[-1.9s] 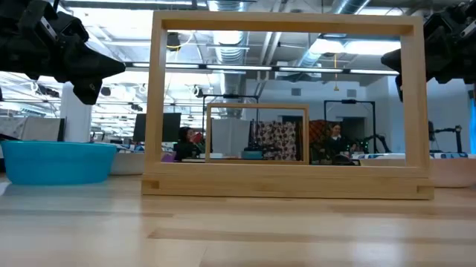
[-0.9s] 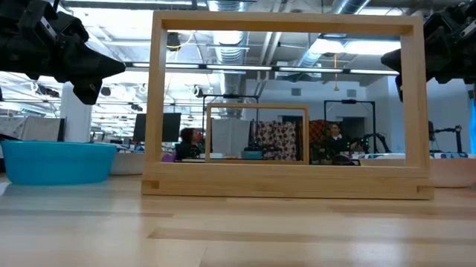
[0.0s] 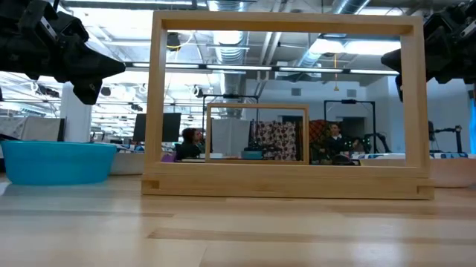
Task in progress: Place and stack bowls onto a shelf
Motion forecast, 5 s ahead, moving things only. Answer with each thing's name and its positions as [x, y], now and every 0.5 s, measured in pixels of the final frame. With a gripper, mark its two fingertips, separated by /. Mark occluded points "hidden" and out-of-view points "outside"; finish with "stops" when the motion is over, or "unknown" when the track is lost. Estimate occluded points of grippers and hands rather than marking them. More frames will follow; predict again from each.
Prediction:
small yellow bowl: [385, 168] [385, 168] [385, 168] [385, 168] [385, 168] [385, 168] [380, 157] [357, 143] [319, 147] [280, 152] [262, 157]
robot's right gripper: [387, 59]/[384, 63] outside outside [330, 78]/[347, 90] [394, 138]/[426, 138] [400, 157]/[432, 160] [417, 158]/[418, 158] [378, 104]/[379, 104] [311, 99]/[311, 99] [284, 138]/[284, 138] [286, 154]/[287, 155]

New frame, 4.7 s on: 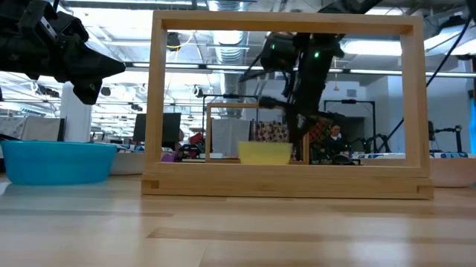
robot's left gripper: [123, 68]/[123, 68] [123, 68]/[123, 68] [123, 68]/[123, 68] [123, 68]/[123, 68] [123, 68]/[123, 68] [123, 67]/[123, 67] [128, 50]/[128, 50] [113, 78]/[121, 67] [73, 131]/[92, 128] [79, 151]/[98, 150] [79, 158]/[82, 158]
robot's right gripper: [289, 147]/[289, 147] [283, 155]/[285, 155] [283, 144]/[297, 147] [339, 111]/[353, 112] [345, 54]/[353, 72] [330, 17]/[334, 39] [326, 4]/[329, 28] [323, 11]/[327, 33] stops

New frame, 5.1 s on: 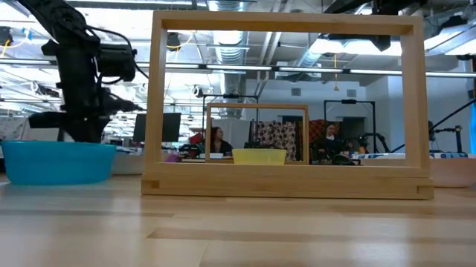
bowl with patterned rim: [117, 160] [140, 98] [180, 100] [226, 126] [272, 151] [275, 154] stops
large teal bowl: [59, 162] [49, 163] stops
robot's left gripper: [83, 156]/[84, 156] [107, 92]/[107, 92] [182, 88]/[182, 88] [225, 135]/[225, 135] [227, 150]/[231, 148] [223, 145]/[236, 134] [199, 74]/[208, 62] outside [157, 8]/outside [153, 63]/[160, 57] [153, 132]/[156, 131]
robot's right gripper: [324, 14]/[329, 36] [323, 8]/[327, 31] outside/[323, 20] outside/[323, 20] outside/[323, 20] outside/[323, 20] outside/[323, 20] outside/[321, 14] stops

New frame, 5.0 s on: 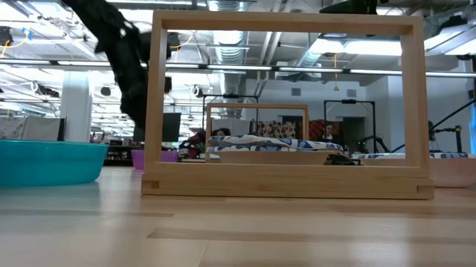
small purple bowl: [155, 160] [163, 160] [166, 160] [166, 160] [147, 159] [150, 114] [161, 84] [234, 107] [253, 128] [257, 137] [259, 139]
robot's left gripper: [152, 136]/[155, 134] [154, 147]/[157, 147] [162, 141]/[166, 141] [160, 152]/[162, 154] [152, 153]/[152, 153] [155, 98]/[155, 98] [165, 64]/[165, 64] [243, 97]/[243, 97] [255, 117]/[255, 117] [252, 131]/[252, 131] [254, 130]/[252, 131]
robot's right gripper: outside/[320, 10] outside/[320, 11] outside/[320, 11] outside/[320, 11] outside/[320, 11] outside/[320, 11] outside/[320, 11] outside outside outside outside

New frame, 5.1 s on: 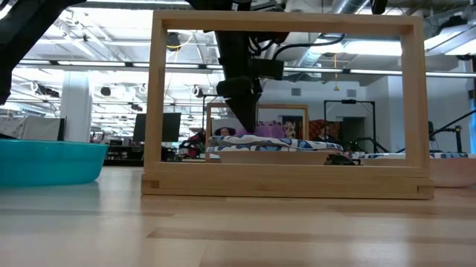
robot's left gripper: [253, 129]/[251, 131] [270, 95]/[272, 91] [276, 94]/[276, 94] [272, 107]/[272, 107] [273, 116]/[273, 116] [263, 125]/[263, 125] [264, 105]/[264, 105] outside outside [177, 3]/[177, 3] [177, 8]/[177, 8]
robot's right gripper: outside outside outside outside outside outside outside outside outside outside [383, 75]/[397, 82]

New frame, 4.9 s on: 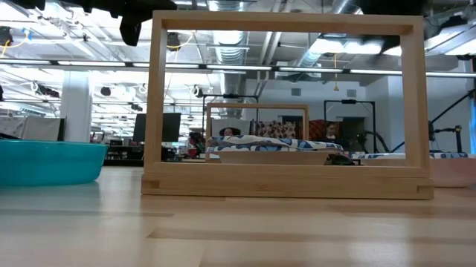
bowl with patterned rim: [421, 170] [421, 170] [421, 170] [421, 165] [421, 139] [366, 90] [314, 98] [275, 120] [271, 136] [270, 146] [270, 148]
robot's left gripper: [177, 7]/[177, 7] [177, 9]/[177, 9] [177, 9]/[177, 9] [177, 8]/[177, 8] [177, 11]/[177, 11] [177, 12]/[177, 12] [177, 12]/[177, 12] [177, 12]/[177, 12] [177, 13]/[177, 13] [176, 17]/[176, 17] [176, 17]/[176, 17]
robot's right gripper: [353, 47]/[364, 60] [422, 126]/[437, 128] [416, 152]/[430, 151] [416, 165]/[426, 164] [424, 138]/[425, 138] [388, 83]/[388, 83] [306, 96]/[307, 97] [304, 121]/[304, 121] [298, 122]/[303, 126] [312, 103]/[324, 114] [353, 105]/[361, 118]

